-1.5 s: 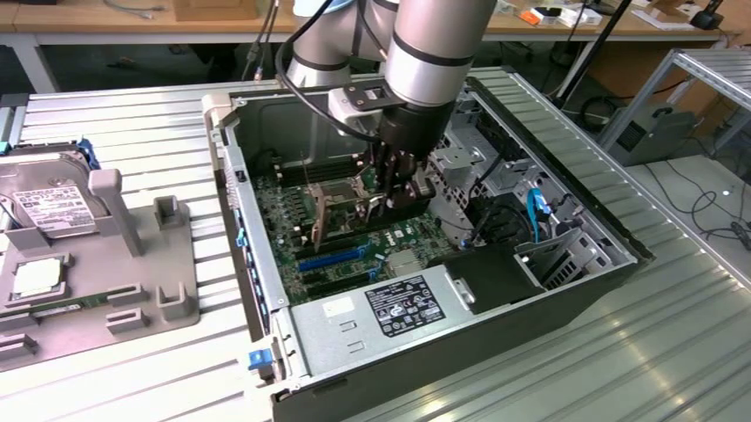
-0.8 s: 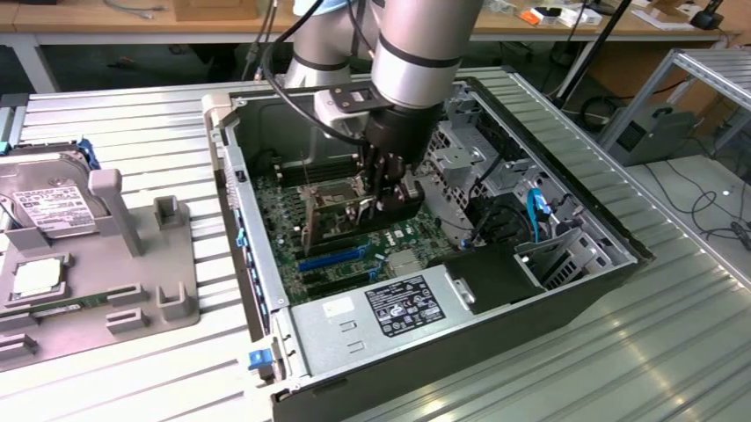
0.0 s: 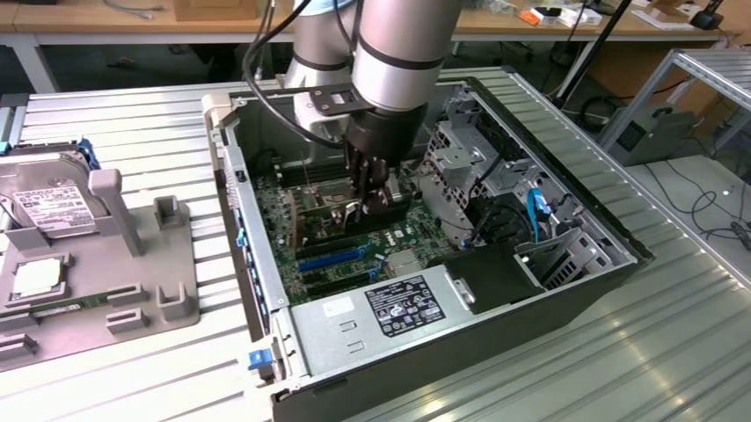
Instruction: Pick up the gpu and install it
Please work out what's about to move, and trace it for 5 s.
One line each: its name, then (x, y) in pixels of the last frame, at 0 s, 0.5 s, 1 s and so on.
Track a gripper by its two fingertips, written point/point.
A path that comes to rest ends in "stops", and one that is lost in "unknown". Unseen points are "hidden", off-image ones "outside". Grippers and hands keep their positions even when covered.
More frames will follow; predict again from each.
graphics card: (350, 218) (347, 219) (344, 220) (341, 223) (339, 226) (337, 229) (334, 232) (332, 233) stops
gripper: (358, 206)/(363, 217) (354, 208)/(359, 218) (353, 209)/(358, 219) (346, 211)/(351, 222) (343, 214)/(348, 225) (344, 220)/(349, 230) (342, 221)/(347, 231) (341, 222)/(345, 232) (337, 223)/(342, 234) stops

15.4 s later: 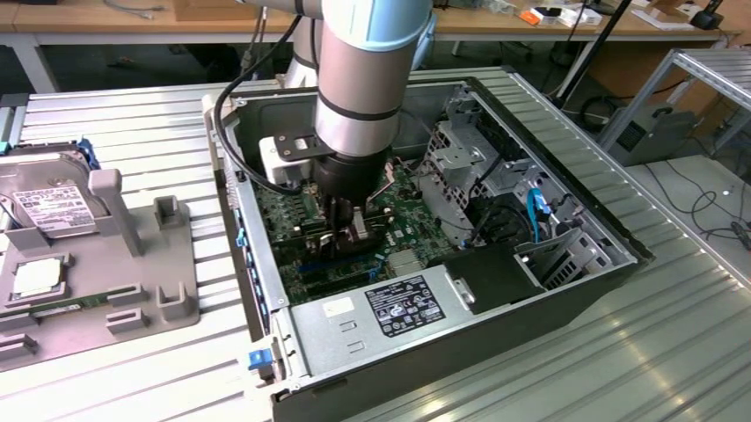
gripper: (333, 233)/(340, 252) (335, 218)/(342, 237) (337, 211)/(341, 220) (340, 216)/(340, 216) (323, 227)/(323, 227) (318, 236)/(318, 236) (316, 240)/(316, 240) (316, 232)/(316, 233) (308, 234)/(308, 234) stops

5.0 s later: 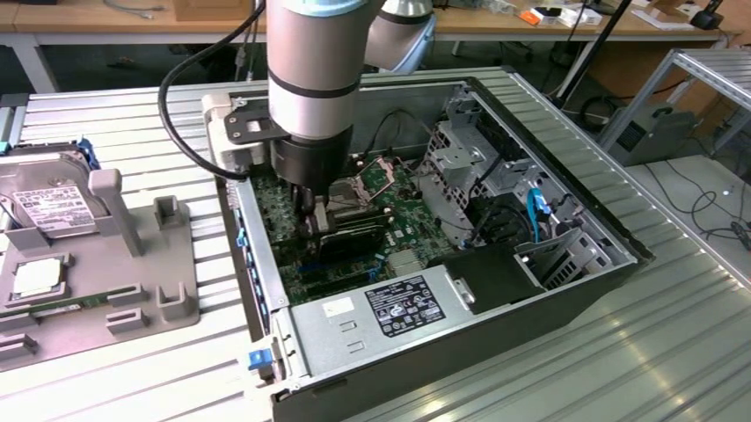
gripper: (305, 237)/(305, 237) (303, 238)/(304, 239) (301, 243)/(301, 243) (301, 245)/(301, 246) (301, 245)/(301, 245) (301, 237)/(301, 237) (297, 232)/(298, 232) (286, 231)/(286, 232) (278, 233)/(278, 233) (265, 236)/(265, 236) (263, 237)/(263, 237)

